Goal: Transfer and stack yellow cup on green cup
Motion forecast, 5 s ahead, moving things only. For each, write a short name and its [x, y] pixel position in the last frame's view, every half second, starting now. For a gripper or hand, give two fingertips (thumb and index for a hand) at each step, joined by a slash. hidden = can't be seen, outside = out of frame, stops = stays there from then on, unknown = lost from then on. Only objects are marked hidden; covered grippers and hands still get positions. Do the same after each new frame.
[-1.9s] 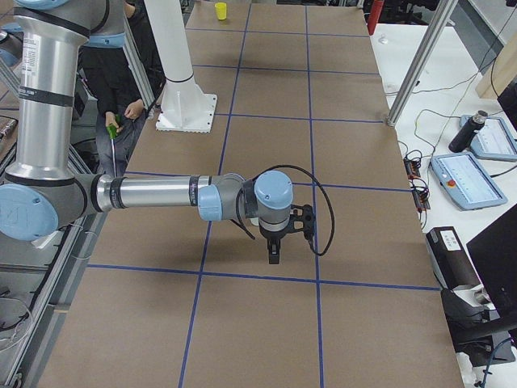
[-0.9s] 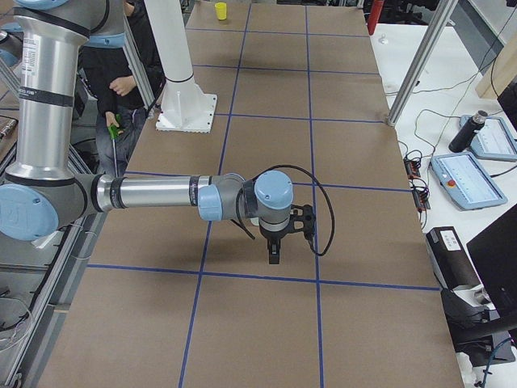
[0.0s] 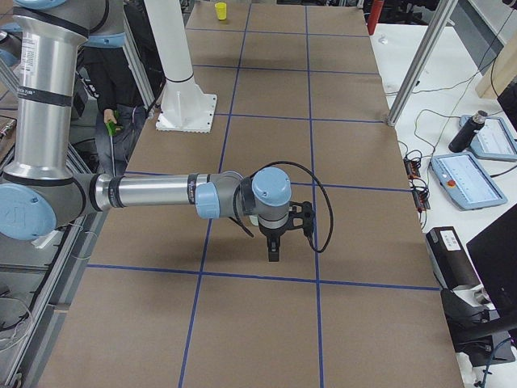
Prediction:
hand on the left: [115, 122]/[111, 127] [113, 121]/[109, 126] [112, 134]/[107, 139] [111, 148]/[106, 153] [96, 150]/[91, 155] [83, 151]/[78, 158] outside outside outside outside outside
hand on the right: outside [110, 63]/[107, 71] [116, 100]/[115, 107] [123, 140]/[123, 146] [111, 146]/[113, 152] [101, 152]/[104, 158] outside [17, 300]/[23, 308] outside outside outside
robot's left gripper: outside/[282, 3] outside/[268, 2] outside/[265, 4] outside outside outside outside/[259, 6] [250, 4]/[262, 13] [244, 6]/[256, 14] [237, 5]/[250, 10] [234, 7]/[247, 10]

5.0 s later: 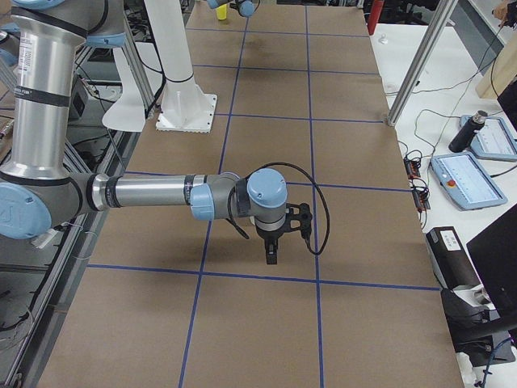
robot's left gripper: [234, 7]/[247, 10] [233, 9]/[245, 12] [230, 11]/[242, 12] [229, 13]/[242, 15] [225, 12]/[237, 12] [221, 10]/[232, 10] [219, 11]/[230, 11] [217, 11]/[228, 11] [217, 10]/[227, 10] stops
robot's right gripper: [272, 230]/[273, 258] [271, 230]/[271, 259] [271, 230]/[272, 258] [273, 226]/[275, 254] [270, 226]/[271, 253] [270, 225]/[271, 252] [270, 223]/[272, 250] [269, 217]/[270, 244] [269, 212]/[270, 238] stops

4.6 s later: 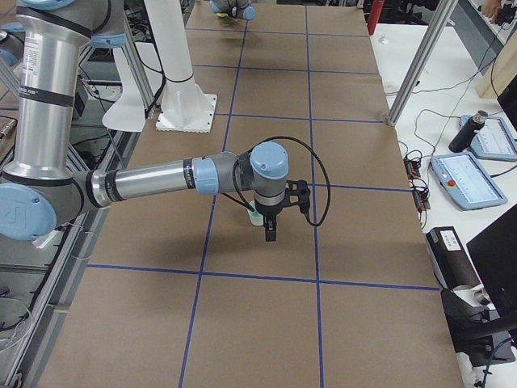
yellow cup: [221, 8] hidden hidden hidden hidden hidden [304, 2] [319, 10] [333, 17] [330, 33] [321, 46]
robot's left gripper: [216, 10]/[226, 10] [216, 9]/[224, 8] outside outside outside outside outside/[314, 4] [323, 7]/[330, 14] [332, 17]/[337, 23] [331, 34]/[332, 40] [322, 50]/[319, 55]
robot's right gripper: [268, 210]/[270, 237] [268, 209]/[271, 236] [266, 200]/[268, 227] [265, 197]/[266, 224] [265, 199]/[265, 225] [266, 199]/[266, 226] [267, 200]/[267, 227] [273, 194]/[274, 221] [282, 186]/[284, 212] [293, 170]/[298, 195] [311, 145]/[320, 166]

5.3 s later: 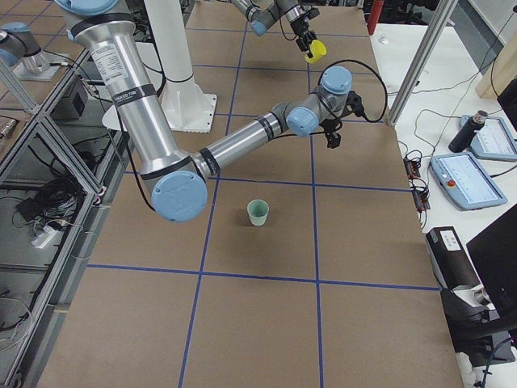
yellow cup: [315, 51] [314, 52] [310, 53] [301, 58] [292, 65] [284, 73] [276, 80] [273, 82] stops
robot's left gripper: [318, 54]/[312, 58] [317, 54]/[310, 59] [315, 57]/[308, 60] [306, 63]/[298, 65] [296, 72]/[286, 73] [285, 81]/[275, 81] [277, 88]/[266, 87] stops
robot's right gripper: [319, 127]/[329, 147] [335, 112]/[348, 129] [329, 98]/[336, 116] [311, 86]/[312, 106] [292, 82]/[292, 101] [288, 82]/[289, 101] [284, 82]/[285, 101] [280, 84]/[282, 102] [276, 86]/[277, 102] [272, 88]/[273, 102] [272, 90]/[273, 100]

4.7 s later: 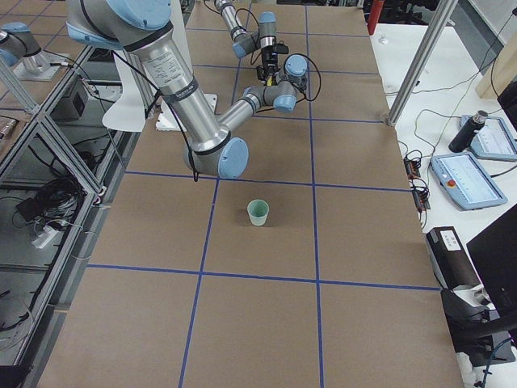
robot's right gripper: [272, 89]/[273, 100] [272, 90]/[273, 99] [272, 91]/[273, 99] [272, 91]/[273, 99] [272, 93]/[272, 99] [272, 95]/[272, 97] [271, 95]/[272, 98] [271, 97]/[271, 99] [271, 96]/[271, 98] [269, 99]/[269, 100] [268, 100]/[268, 101]

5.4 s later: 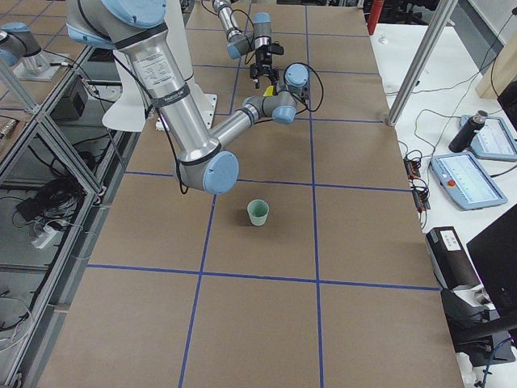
yellow cup: [271, 95] [295, 104] [319, 114] [343, 124] [339, 158] [322, 175] [298, 184] [274, 193] [266, 195] [263, 197] [262, 198]
robot's left gripper: [273, 91]/[258, 89] [273, 87]/[258, 85] [289, 79]/[276, 80] [301, 73]/[290, 76] [311, 66]/[301, 71] [316, 61]/[308, 67] [318, 56]/[312, 64] stops
robot's right gripper: [273, 103]/[273, 104] [288, 108]/[288, 108] [320, 112]/[320, 113] [346, 134]/[347, 135] [352, 166]/[352, 167] [320, 180]/[321, 180] [292, 190]/[292, 190] [280, 199]/[280, 200] [273, 202]/[273, 203] [270, 202]/[270, 203] [268, 204]/[268, 205]

